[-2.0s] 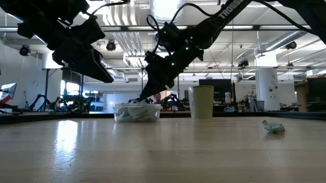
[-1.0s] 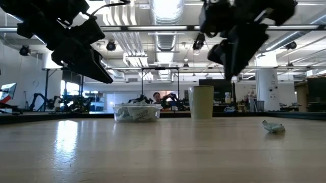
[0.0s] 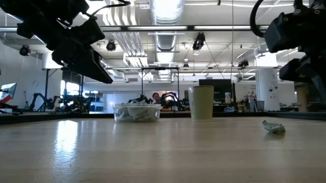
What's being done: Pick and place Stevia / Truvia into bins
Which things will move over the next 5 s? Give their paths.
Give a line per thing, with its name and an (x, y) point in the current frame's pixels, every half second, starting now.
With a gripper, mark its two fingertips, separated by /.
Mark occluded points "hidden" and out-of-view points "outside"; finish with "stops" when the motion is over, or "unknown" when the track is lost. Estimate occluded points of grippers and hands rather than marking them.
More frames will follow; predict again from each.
green sweetener packet: hidden hidden hidden hidden hidden hidden hidden hidden (287, 89) (196, 44) (159, 53)
robot's right gripper: outside outside outside outside outside outside outside outside (282, 87)/(279, 86) (185, 34)/(185, 33) (154, 56)/(154, 55)

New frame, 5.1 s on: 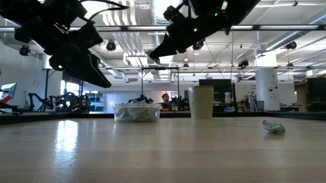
green sweetener packet: (154, 57) (148, 84) (151, 96) (152, 101) (151, 101) (150, 101) (150, 102) stops
robot's right gripper: (151, 57)/(151, 57) (144, 83)/(145, 83) (149, 94)/(149, 94) (150, 99)/(150, 100) (149, 99)/(149, 99) (145, 97)/(149, 98) (146, 97)/(149, 98) (151, 101)/(152, 101) (151, 103)/(152, 103) (153, 105)/(154, 105) (147, 98)/(149, 99)

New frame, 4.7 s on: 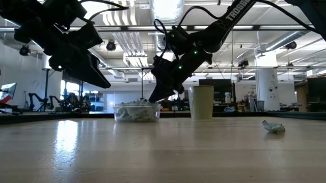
robot's right gripper: (150, 102)/(151, 102) (147, 96)/(149, 96) (185, 94)/(183, 96) (247, 99)/(239, 102) (304, 113)/(293, 113) outside outside outside outside outside (215, 74)/(215, 74)

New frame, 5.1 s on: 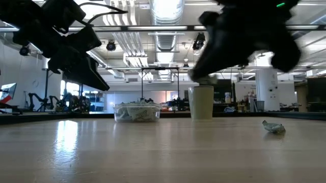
green sweetener packet: (203, 78) (171, 75) (151, 78) (149, 89) (147, 99) (145, 101) stops
robot's left gripper: (107, 88)/(105, 88) (107, 88)/(105, 88) (103, 86)/(103, 88) (93, 78)/(91, 79) (91, 73)/(89, 73) (91, 74)/(89, 74) (91, 75)/(90, 75) (91, 75)/(89, 75) (91, 76)/(90, 76) (93, 83)/(91, 84) (94, 85)/(92, 86)
robot's right gripper: (196, 75)/(196, 75) (155, 76)/(155, 76) (147, 71)/(147, 71) (145, 87)/(145, 87) (144, 102)/(144, 102) (141, 97)/(143, 98) (142, 86)/(145, 88) (204, 75)/(201, 79) (283, 90)/(266, 97) (287, 111)/(269, 113) (277, 138)/(261, 135)

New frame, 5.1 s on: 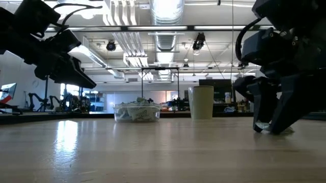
green sweetener packet: (274, 128) (230, 96) (182, 67) (141, 73) (131, 90) (138, 98) (138, 100) stops
robot's left gripper: (94, 85)/(92, 85) (94, 84)/(93, 85) (95, 82)/(94, 83) (95, 82)/(94, 83) (95, 83)/(93, 84) (95, 83)/(94, 84) (95, 83)/(94, 84) (95, 83)/(94, 84) (95, 83)/(94, 84) (101, 71)/(100, 70) (104, 46)/(103, 44)
robot's right gripper: (274, 139)/(261, 136) (248, 114)/(248, 114) (167, 55)/(167, 55) (132, 67)/(132, 67) (120, 87)/(120, 87) (129, 94)/(129, 94) (129, 97)/(129, 97) (127, 97)/(130, 98) (133, 72)/(135, 74) (166, 45)/(166, 48) (215, 19)/(212, 23)

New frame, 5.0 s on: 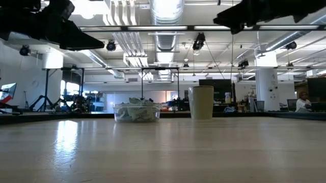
robot's left gripper: (104, 46)/(103, 44) (97, 46)/(96, 46) (87, 47)/(85, 47) (84, 45)/(81, 45) (80, 40)/(75, 39) (81, 42)/(76, 41) (82, 46)/(78, 44) (83, 48)/(79, 46) stops
robot's right gripper: (215, 19)/(212, 23) (235, 20)/(231, 23) (240, 29)/(235, 32) (252, 21)/(247, 25) (266, 13)/(259, 17) (264, 23)/(257, 28) (261, 32)/(255, 37) (261, 38)/(255, 42) stops

